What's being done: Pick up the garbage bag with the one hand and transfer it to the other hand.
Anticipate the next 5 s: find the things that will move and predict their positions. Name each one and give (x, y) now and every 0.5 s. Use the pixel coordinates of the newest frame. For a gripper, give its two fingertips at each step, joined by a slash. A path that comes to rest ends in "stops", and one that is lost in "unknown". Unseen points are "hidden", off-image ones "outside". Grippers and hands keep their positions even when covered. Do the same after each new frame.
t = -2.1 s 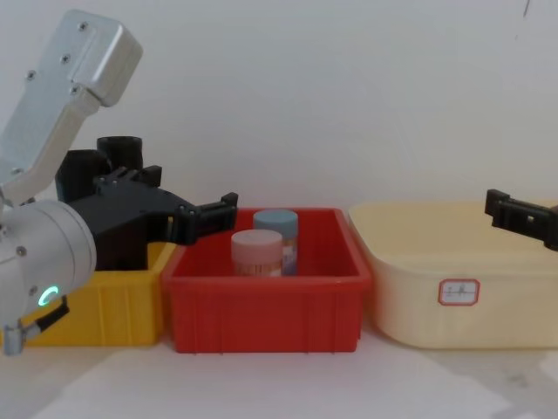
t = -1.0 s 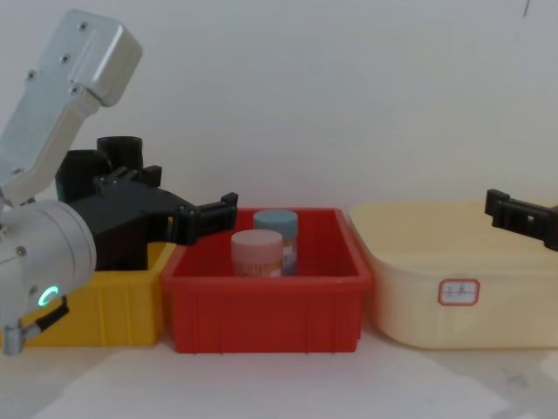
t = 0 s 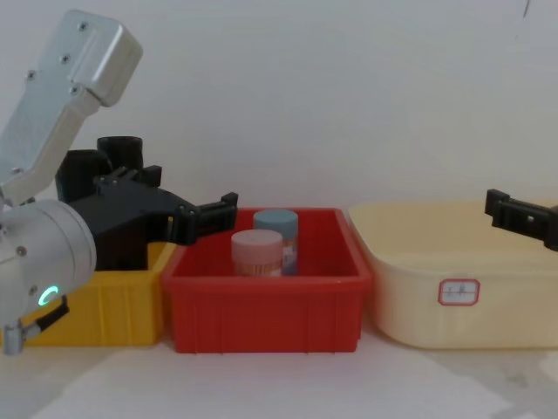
left gripper: (232, 212)/(154, 182) (215, 193)/(135, 163) (168, 162)/(79, 136) (106, 178)/(19, 154) (80, 202)/(0, 184) (85, 216)/(8, 204) (100, 224)/(22, 220) (124, 225)/(47, 221) (137, 223)/(63, 219) (144, 223)/(72, 219) (150, 224)/(79, 219)

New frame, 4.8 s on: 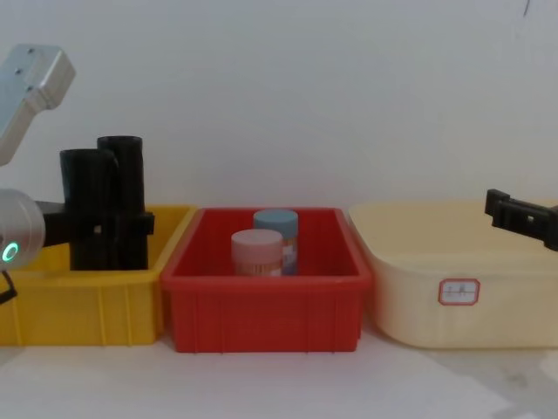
left gripper: (149, 223)/(78, 219) (152, 224)/(81, 220) (143, 225)/(94, 221) (138, 226)/(101, 222) stops
right gripper: (492, 206)/(556, 192) (492, 206)/(556, 192) (458, 199)/(532, 184) (396, 190)/(470, 173) (289, 187)/(357, 169) (240, 208)/(307, 192) (229, 233)/(295, 215) (232, 252)/(295, 232) (232, 262)/(290, 243) (238, 264)/(272, 252) (237, 264)/(271, 252)

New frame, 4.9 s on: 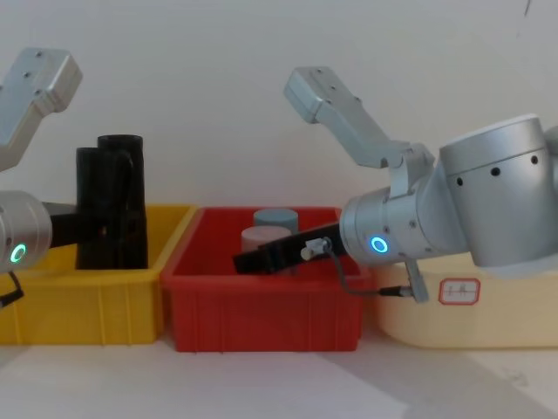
black garbage bag roll: (99, 230) (99, 230) (99, 230) (99, 230) (99, 230) (99, 230) (99, 230) (97, 212) (94, 181) (90, 132) (111, 63)
pink-lidded toothpick jar: (267, 271) (267, 271) (265, 249) (283, 141) (340, 71) (420, 74) (488, 123) (495, 172) (471, 218) (451, 254) (452, 253)
left gripper: (138, 226)/(101, 222) (138, 226)/(101, 222) (138, 226)/(101, 222) (138, 226)/(101, 222) (138, 226)/(101, 222) (138, 226)/(101, 222) (138, 226)/(101, 222) (135, 208)/(99, 204) (131, 178)/(95, 173) (126, 128)/(92, 124) (147, 50)/(115, 49)
right gripper: (237, 264)/(271, 252) (237, 264)/(271, 252) (235, 241)/(269, 230) (253, 131)/(286, 126) (310, 61)/(343, 60) (390, 67)/(424, 65) (457, 119)/(492, 113) (482, 148)/(525, 137) (488, 159)/(543, 143) (493, 168)/(556, 148) (479, 152)/(546, 128)

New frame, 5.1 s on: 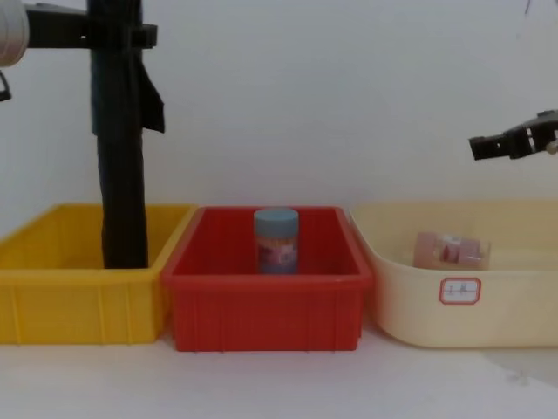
black garbage bag roll: (117, 52) (187, 54) (258, 56) (313, 54) (337, 53) (341, 54) stops
left gripper: (153, 37)/(121, 36) (222, 40)/(196, 39) (293, 42)/(272, 41) (349, 39)/(331, 40) (375, 38)/(356, 38) (379, 38)/(360, 39) stops
right gripper: (475, 148)/(543, 123) (433, 126)/(496, 97) (383, 125)/(440, 94) (359, 118)/(409, 95) (370, 105)/(418, 95) (359, 115)/(410, 107) (344, 112)/(397, 104) (328, 101)/(380, 95) (313, 92)/(364, 89) (300, 89)/(350, 87) (288, 87)/(337, 86)

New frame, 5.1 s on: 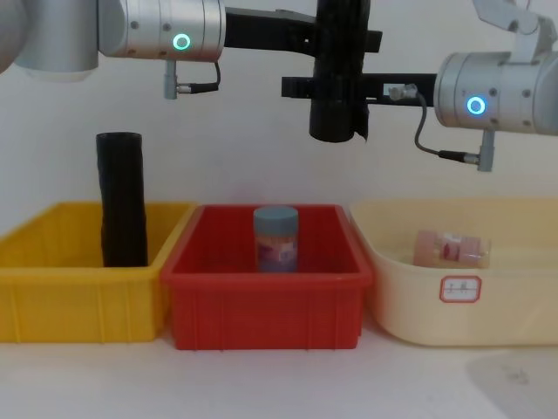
black garbage bag roll: (339, 58) (338, 58) (337, 58) (336, 58) (336, 57) (346, 56) (390, 54) (444, 53) (500, 57) (554, 64) hidden
left gripper: (378, 42)/(358, 42) (377, 42)/(358, 42) (377, 42)/(357, 42) (377, 42)/(357, 42) (382, 44)/(351, 37) (388, 46)/(343, 31) stops
right gripper: (286, 87)/(335, 86) (290, 87)/(320, 87) (292, 87)/(313, 87) (292, 86)/(312, 87) (294, 86)/(313, 87) (305, 87)/(324, 87) (351, 88)/(373, 87) (411, 91)/(436, 88) (477, 98)/(500, 93) (542, 107)/(556, 100) (548, 111)/(556, 97)

